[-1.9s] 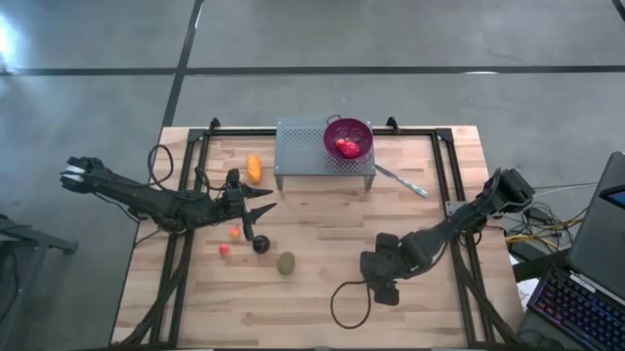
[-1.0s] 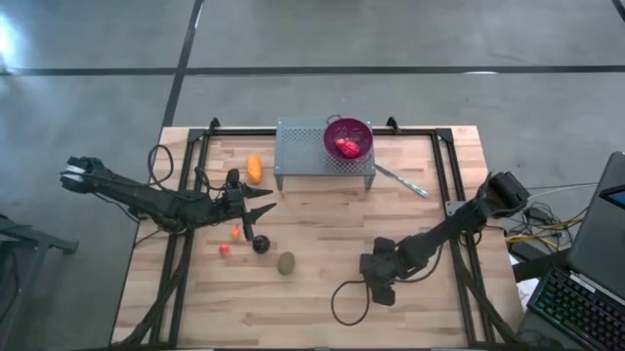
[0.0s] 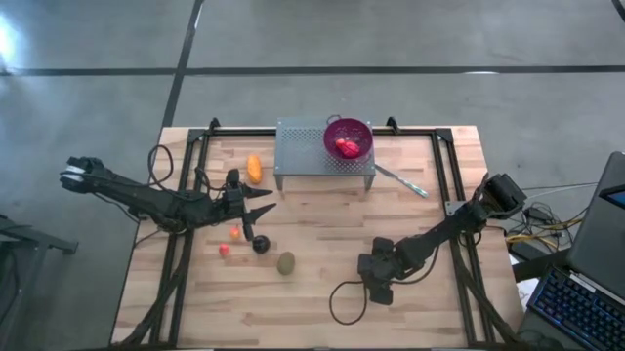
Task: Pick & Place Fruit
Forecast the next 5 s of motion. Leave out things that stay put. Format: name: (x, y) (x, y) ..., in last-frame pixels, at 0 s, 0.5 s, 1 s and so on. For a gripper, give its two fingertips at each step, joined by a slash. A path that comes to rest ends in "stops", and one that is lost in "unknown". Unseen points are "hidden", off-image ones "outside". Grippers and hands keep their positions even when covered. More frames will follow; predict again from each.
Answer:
dark avocado: hidden hidden hidden hidden hidden hidden hidden (341, 233) (335, 214) (336, 186) (340, 155)
robot's right gripper: (370, 285)/(371, 268) (370, 285)/(371, 268) (370, 284)/(371, 269) (370, 284)/(371, 268) (368, 280)/(369, 264) (362, 269)/(363, 253) (350, 257)/(350, 241) (338, 243)/(338, 225) (332, 225)/(332, 206) (329, 195)/(331, 177) (332, 166)/(338, 151)

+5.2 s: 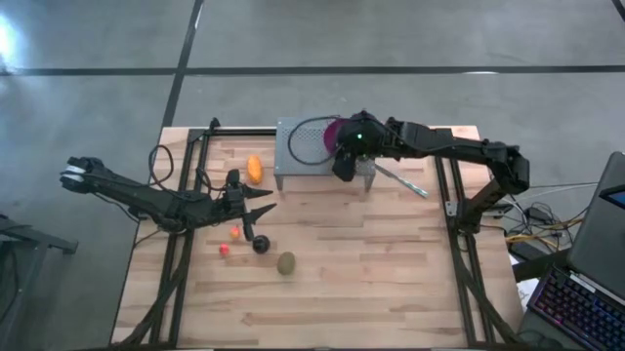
dark avocado: (345, 137) (350, 116) (352, 115) (351, 121) (350, 127) (350, 134) (349, 135) (346, 137) stops
robot's right gripper: (332, 155)/(340, 140) (336, 136)/(346, 124) (338, 132)/(349, 121) (340, 138)/(351, 127) (341, 142)/(351, 132) (342, 145)/(352, 135) (342, 146)/(352, 135) (342, 148)/(354, 135) (341, 145)/(352, 133) (341, 144)/(352, 131) (338, 142)/(345, 131)

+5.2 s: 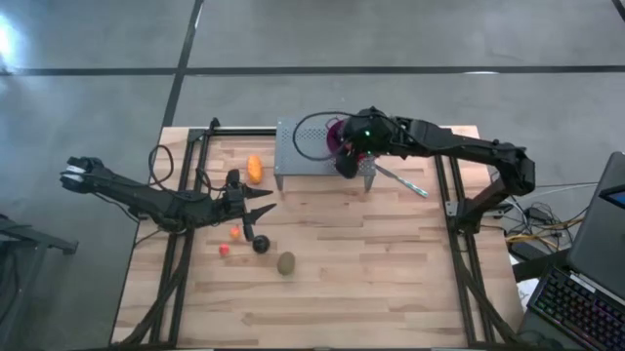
robot's left gripper: (273, 192)/(276, 204) (273, 192)/(276, 204) (273, 192)/(276, 204) (273, 192)/(276, 204) (273, 192)/(276, 204) (273, 192)/(276, 204) (273, 192)/(276, 204) (273, 193)/(276, 204) (273, 192)/(276, 203) (279, 222)/(279, 234) (293, 246)/(293, 261)
robot's right gripper: (336, 149)/(342, 138) (350, 174)/(352, 167) (373, 186)/(374, 183) (389, 186)/(389, 186) (393, 190)/(393, 190) (399, 188)/(399, 188) (398, 193)/(398, 193) stops

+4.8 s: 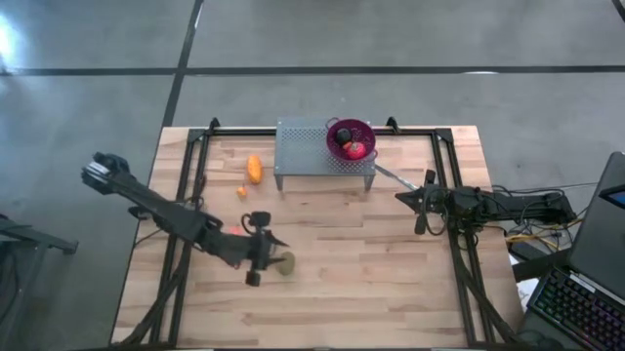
robot's left gripper: (288, 246)/(287, 258) (282, 239)/(285, 259) (227, 214)/(240, 228) (209, 230)/(222, 243) (210, 237)/(222, 250) (215, 241)/(227, 254) (218, 243)/(229, 255) stops

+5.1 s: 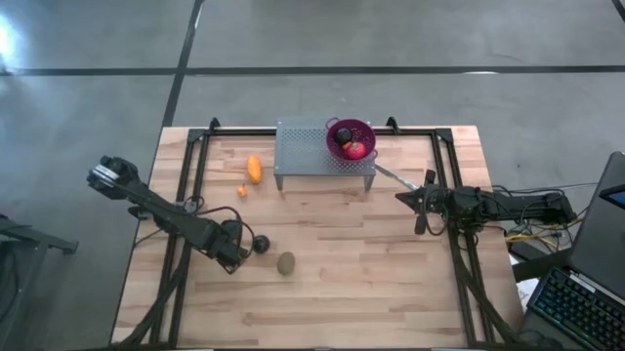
small red strawberry: hidden hidden hidden hidden hidden (294, 228) (297, 219) (300, 213) (302, 219) (304, 228) (309, 230)
robot's left gripper: (219, 247)/(225, 254) (221, 249)/(227, 256) (236, 247)/(240, 255) (255, 229)/(259, 238) (276, 221)/(280, 231) (295, 222)/(298, 233) (301, 215)/(303, 224) (301, 211)/(304, 217) (304, 220)/(305, 225) (306, 226)/(305, 232) (314, 228)/(312, 235)
robot's right gripper: (395, 196)/(395, 196) (395, 196)/(395, 196) (395, 196)/(395, 196) (395, 196)/(395, 196) (395, 194)/(395, 194) (395, 192)/(395, 192) (387, 201)/(387, 199) (362, 212)/(363, 205) (338, 230)/(341, 222) (320, 246)/(323, 233) (317, 248)/(321, 233)

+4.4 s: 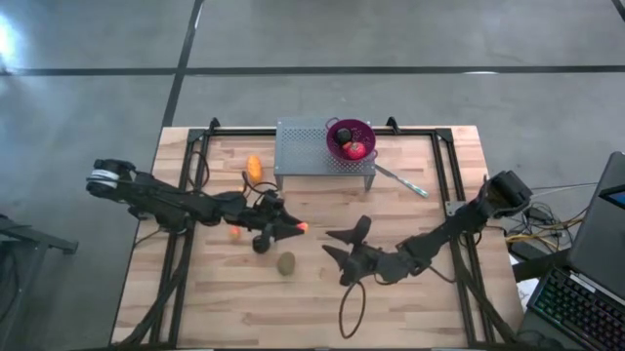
small red strawberry: (303, 227) (308, 230) (313, 232) (318, 235) stops
robot's left gripper: (305, 226)/(305, 231) (310, 228)/(308, 234) (322, 231)/(320, 238) (325, 233)/(323, 240) (326, 234)/(323, 241) (325, 234)/(323, 241) (325, 234)/(323, 241) (326, 231)/(323, 241) (327, 228)/(323, 242) (313, 223)/(309, 239) (292, 212)/(295, 228)

